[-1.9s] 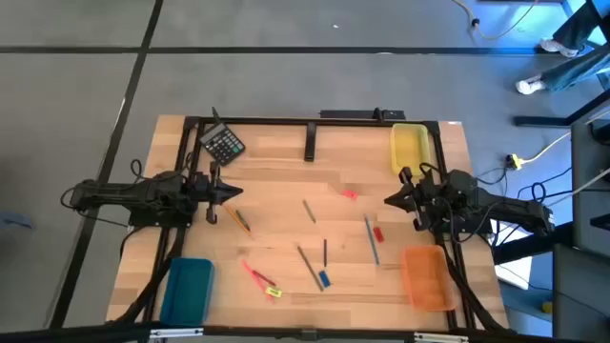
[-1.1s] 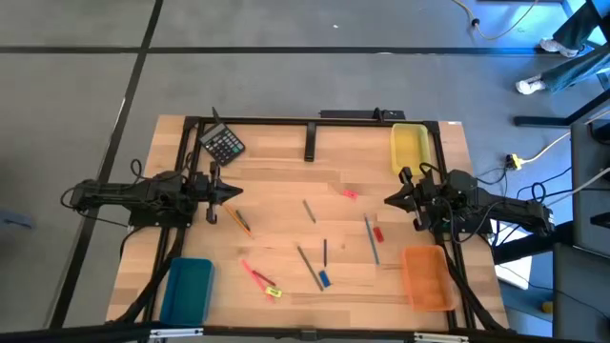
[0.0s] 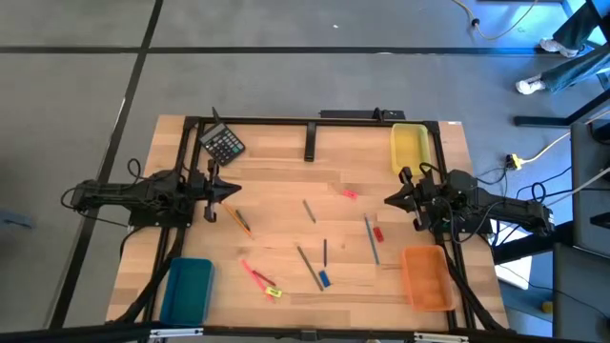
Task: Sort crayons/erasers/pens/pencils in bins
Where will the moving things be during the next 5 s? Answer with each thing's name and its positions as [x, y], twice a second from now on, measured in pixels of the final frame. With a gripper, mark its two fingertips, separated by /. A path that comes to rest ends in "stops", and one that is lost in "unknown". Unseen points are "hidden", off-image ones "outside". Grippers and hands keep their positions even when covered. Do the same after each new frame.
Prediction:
robot's left gripper: [242, 188]/[242, 188] [240, 179]/[240, 179] [241, 174]/[241, 174] [238, 164]/[238, 164] [228, 147]/[228, 147] [231, 149]/[232, 151] [238, 157]/[240, 163] [240, 168]/[242, 174] [237, 168]/[239, 173] [236, 177]/[239, 182] [252, 174]/[257, 183]
robot's right gripper: [385, 202]/[385, 201] [385, 198]/[385, 196] [387, 165]/[387, 164] [394, 149]/[401, 145] [393, 137]/[400, 132] [379, 153]/[383, 147] [370, 168]/[374, 161] [357, 190]/[361, 183] [355, 194]/[359, 187] [355, 195]/[358, 187] [377, 179]/[382, 172]

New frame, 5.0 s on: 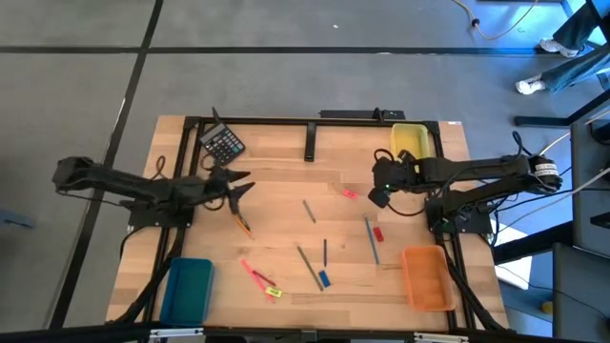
pink eraser: [350, 194] [350, 194] [350, 194] [350, 194] [350, 194] [349, 194] [346, 184] [329, 175] [297, 186] [243, 226] hidden
robot's left gripper: [252, 174]/[257, 183] [309, 180]/[310, 192] [348, 187]/[345, 198] [354, 188]/[351, 200] [347, 192]/[345, 198] [346, 192]/[345, 196] [346, 180]/[346, 185] [334, 168]/[334, 172] [300, 182]/[301, 187] [238, 224]/[239, 229] [185, 268]/[186, 273]
robot's right gripper: [377, 179]/[382, 172] [377, 185]/[382, 178] [382, 193]/[387, 186] [382, 197]/[388, 190] [382, 193]/[388, 187] [381, 189]/[389, 184] [386, 189]/[393, 184] [384, 179]/[391, 173] [365, 185]/[371, 178] [356, 187]/[360, 181] [352, 190]/[357, 183]

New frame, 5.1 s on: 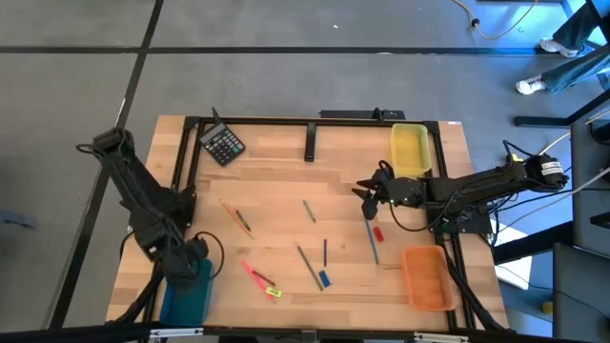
pink pen: [257, 280] [257, 280] [257, 280] [257, 280] [257, 280] [257, 280] [257, 280] hidden hidden [244, 284] [240, 283]
robot's left gripper: [184, 273]/[185, 278] [181, 280]/[182, 285] [182, 277]/[185, 285] [167, 286]/[170, 295] [238, 253]/[238, 262] [259, 264]/[255, 272] [270, 283]/[266, 292] [274, 288]/[270, 296] [275, 289]/[270, 298] [277, 283]/[274, 291] [277, 282]/[275, 290]

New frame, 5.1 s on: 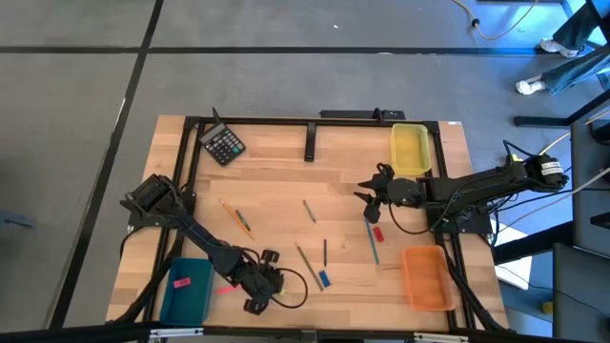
yellow-green eraser: [277, 291] [274, 282] [267, 272] hidden hidden hidden [186, 288] stops
robot's left gripper: [277, 282]/[275, 290] [278, 275]/[277, 282] [247, 270]/[247, 277] [197, 293]/[198, 299] [185, 281]/[186, 288] [184, 275]/[186, 283] [194, 270]/[197, 278] [209, 243]/[211, 252] [296, 237]/[294, 246] [329, 252]/[325, 259] [331, 237]/[328, 245]
robot's right gripper: [355, 193]/[358, 185] [355, 193]/[358, 185] [355, 193]/[358, 185] [355, 193]/[358, 185] [355, 193]/[358, 185] [355, 193]/[358, 185] [355, 193]/[358, 185] [354, 193]/[357, 184] [353, 193]/[357, 184] [354, 199]/[357, 190] [372, 197]/[376, 190]

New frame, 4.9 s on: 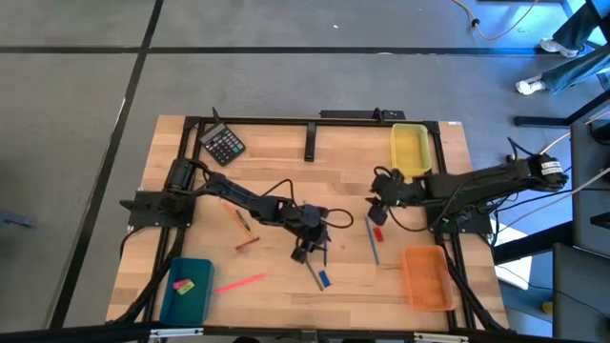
red eraser: [378, 234] [378, 234] [378, 234] [378, 234] [378, 234] [378, 235] [376, 238] [376, 242] [373, 246] stops
light blue pencil: [372, 239] [372, 239] [372, 239] [372, 239] [372, 239] [371, 240] [370, 242] [367, 248] stops
robot's left gripper: [331, 242]/[327, 250] [341, 239]/[338, 247] [378, 230]/[376, 238] [385, 224]/[384, 232] [384, 224]/[383, 232] [378, 226]/[377, 234] [375, 238]/[373, 246] [376, 238]/[374, 246] [376, 240]/[374, 247] [378, 243]/[375, 251] [377, 244]/[373, 254]
robot's right gripper: [367, 199]/[371, 192] [374, 198]/[379, 190] [385, 196]/[390, 189] [399, 193]/[405, 186] [398, 193]/[404, 185] [396, 193]/[402, 185] [396, 193]/[402, 185] [396, 192]/[401, 185] [391, 193]/[397, 186] stops

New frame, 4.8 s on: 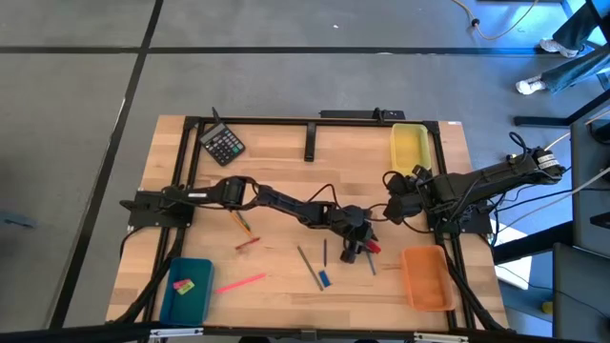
red eraser: [373, 247] [373, 247] [371, 239] [370, 234] [370, 234] [371, 233] [370, 232] [369, 229] stops
light blue pencil: [367, 251] [368, 252] [363, 243] [360, 238] stops
robot's left gripper: [377, 243]/[373, 253] [375, 242]/[373, 252] [371, 234]/[370, 243] [368, 229]/[367, 237] [371, 228]/[370, 237] [371, 231]/[370, 238] [370, 222]/[369, 229] [370, 223]/[370, 230] [374, 225]/[372, 235] [370, 223]/[369, 232] [369, 223]/[368, 229]

